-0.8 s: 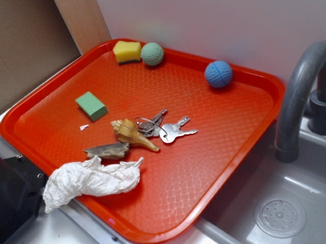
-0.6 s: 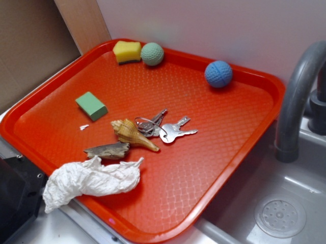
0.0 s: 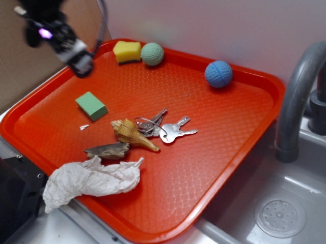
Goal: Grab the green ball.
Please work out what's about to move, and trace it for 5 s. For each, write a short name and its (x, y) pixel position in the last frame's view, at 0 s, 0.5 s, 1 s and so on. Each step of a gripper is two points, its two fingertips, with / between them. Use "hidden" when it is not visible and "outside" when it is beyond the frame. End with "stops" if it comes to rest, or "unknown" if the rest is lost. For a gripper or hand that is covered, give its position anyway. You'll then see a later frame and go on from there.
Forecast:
green dimpled ball: (152, 54) (152, 53) (155, 47) (155, 47) (153, 50) (151, 54) (148, 59) (146, 64) (146, 65) (148, 68) (151, 72)
robot's right gripper: (54, 39)/(78, 58) (129, 61)/(141, 80) (141, 51)/(155, 67) (120, 13)/(135, 28) (123, 31)/(138, 45) (134, 59)/(147, 77) (138, 58)/(153, 74) (122, 33)/(138, 46) (123, 38)/(140, 50) (134, 50)/(149, 63) (139, 64)/(153, 74)

